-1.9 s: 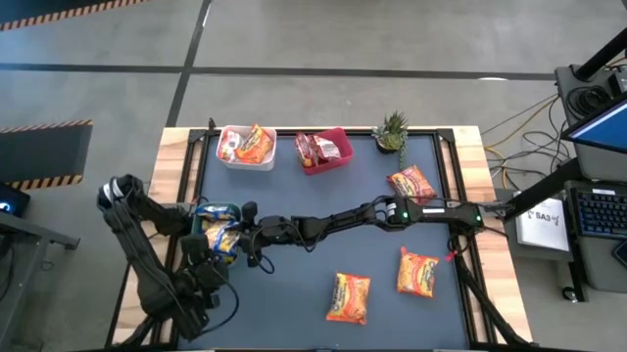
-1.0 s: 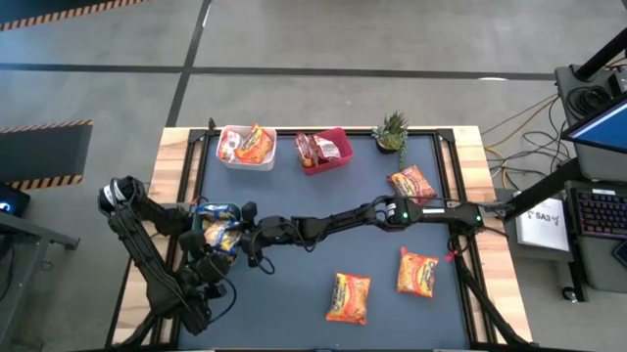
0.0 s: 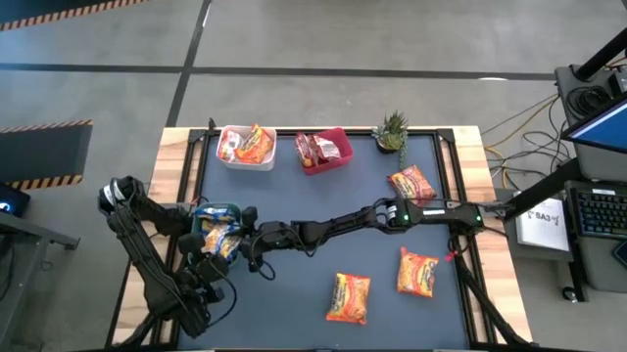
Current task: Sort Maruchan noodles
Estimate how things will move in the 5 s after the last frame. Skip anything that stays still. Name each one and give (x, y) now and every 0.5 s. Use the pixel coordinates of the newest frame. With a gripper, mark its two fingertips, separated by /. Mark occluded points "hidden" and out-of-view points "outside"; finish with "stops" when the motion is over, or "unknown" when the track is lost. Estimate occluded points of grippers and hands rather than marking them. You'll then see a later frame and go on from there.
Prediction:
robot's left gripper: (220, 255)/(220, 255) (220, 255)/(220, 255) (220, 254)/(220, 254) (219, 255)/(219, 255) (218, 256)/(218, 256) (219, 257)/(219, 257) (219, 257)/(219, 257) (220, 259)/(220, 259) (219, 260)/(220, 262) (227, 257)/(230, 266) (239, 240)/(242, 246)
robot's right gripper: (227, 244)/(226, 236) (227, 245)/(226, 234) (227, 255)/(225, 238) (231, 266)/(227, 248) (240, 260)/(235, 244) (261, 251)/(261, 250) (253, 238)/(253, 238) (246, 239)/(246, 239) (242, 237)/(242, 237) stops

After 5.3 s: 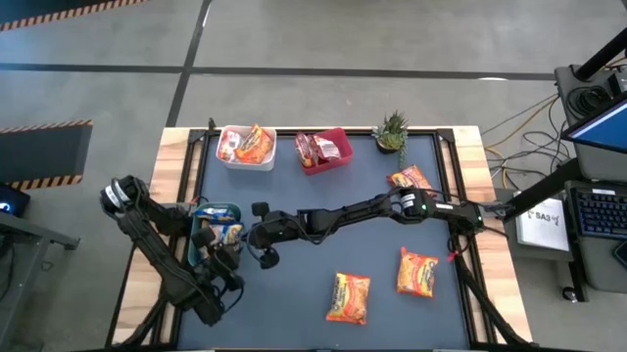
robot's left gripper: (239, 243)/(241, 247) (227, 242)/(229, 244) (229, 242)/(230, 245) (245, 236)/(246, 239) (242, 212)/(244, 216) (250, 189)/(252, 192) (257, 177)/(258, 180) (261, 171)/(263, 173) (277, 193)/(278, 196) (280, 193)/(280, 196) (277, 184)/(278, 187)
robot's right gripper: (241, 237)/(241, 237) (242, 234)/(242, 234) (250, 231)/(250, 231) (272, 232)/(272, 232) (305, 230)/(305, 230) (342, 204)/(342, 204) (391, 186)/(391, 186) (401, 183)/(401, 183) (377, 195)/(377, 195) (389, 181)/(389, 181) (423, 178)/(423, 178)

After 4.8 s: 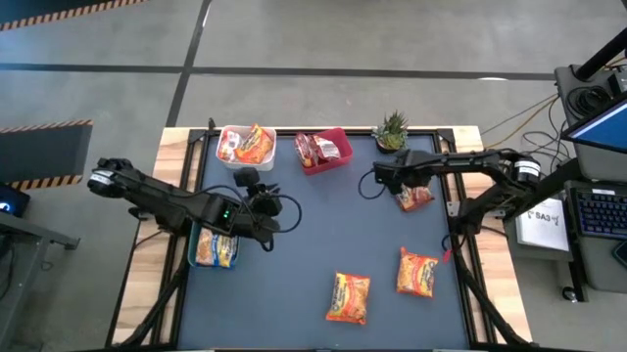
red noodle packet: (411, 191) (400, 192) (358, 219) (357, 221) (357, 220) (356, 219) (354, 218) stops
robot's left gripper: (277, 184)/(278, 187) (277, 184)/(279, 187) (283, 191)/(284, 194) (311, 222)/(311, 225) (334, 220)/(334, 222) (344, 223)/(344, 226) (340, 222)/(340, 225) stops
robot's right gripper: (418, 175)/(418, 175) (408, 185)/(408, 185) (349, 205)/(349, 205) (360, 222)/(360, 222) (370, 218)/(370, 218) (373, 210)/(374, 210) (371, 213)/(380, 208) (362, 214)/(374, 207) (364, 205)/(376, 199) (351, 215)/(360, 209) (350, 217)/(358, 212)

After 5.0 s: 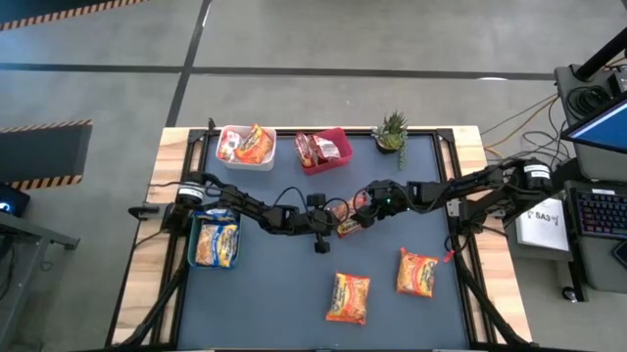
red noodle packet: (351, 215) (352, 214) (350, 208) (348, 188) (346, 165) (344, 141) (341, 134) (338, 140) stops
robot's left gripper: (337, 220)/(338, 223) (338, 220)/(339, 222) (326, 207)/(326, 209) (306, 194)/(307, 196) (302, 186)/(303, 188) (296, 176)/(297, 178) stops
robot's right gripper: (350, 217)/(358, 212) (352, 215)/(356, 212) (349, 209)/(353, 207) (347, 191)/(351, 187) (350, 144)/(356, 140) (343, 132)/(348, 128) (340, 134)/(345, 130) (338, 138)/(343, 134) (336, 139)/(343, 134) (337, 130)/(347, 123) (340, 127)/(342, 125)

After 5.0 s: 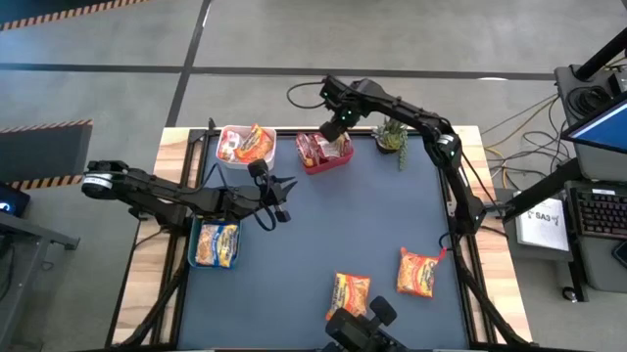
orange noodle packet: (349, 297) (349, 297) (349, 297) (349, 297) (349, 297) (347, 294) (340, 277) (332, 260) (326, 246) stops
robot's left gripper: (295, 178)/(296, 180) (295, 178)/(296, 180) (297, 183)/(298, 185) (301, 201)/(302, 204) (300, 221)/(300, 224) (300, 223)/(300, 226) (300, 223)/(301, 226) (300, 223)/(301, 226) (302, 236)/(302, 239) (315, 247)/(314, 250) (313, 242)/(313, 245)
robot's right gripper: (340, 127)/(342, 125) (345, 130)/(345, 130) (346, 123)/(347, 123) (342, 138)/(342, 138) (327, 201)/(328, 201) (347, 273)/(347, 272) (351, 298)/(351, 298) (335, 263)/(335, 263) (338, 241)/(338, 241) (344, 244)/(344, 244) (346, 240)/(346, 239)

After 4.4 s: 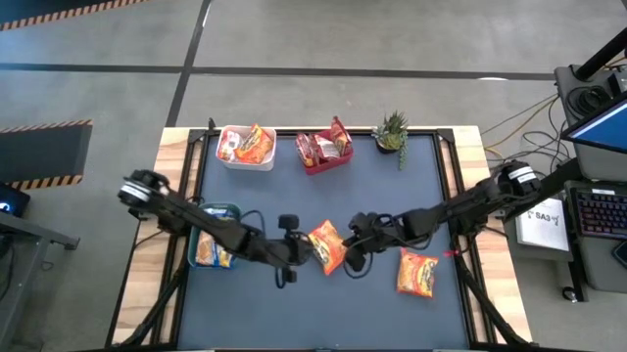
orange noodle packet: (327, 246) (327, 247) (327, 247) (326, 247) (325, 247) (325, 247) (324, 243) (322, 234) (321, 225) (318, 204) (304, 162)
robot's left gripper: (313, 247)/(313, 249) (314, 243)/(314, 246) (312, 240)/(312, 242) (312, 239)/(313, 241) (317, 249)/(317, 251) (315, 250)/(315, 252) (313, 250)/(313, 252) (313, 249)/(313, 252) (302, 224)/(302, 226) (281, 183)/(281, 185) (260, 156)/(261, 158)
robot's right gripper: (343, 244)/(343, 244) (346, 241)/(346, 241) (345, 239)/(345, 238) (342, 241)/(346, 237) (339, 248)/(348, 239) (330, 251)/(337, 242) (322, 254)/(327, 245) (323, 251)/(326, 247) (321, 238)/(323, 234) (318, 211)/(320, 207) (303, 169)/(307, 166)

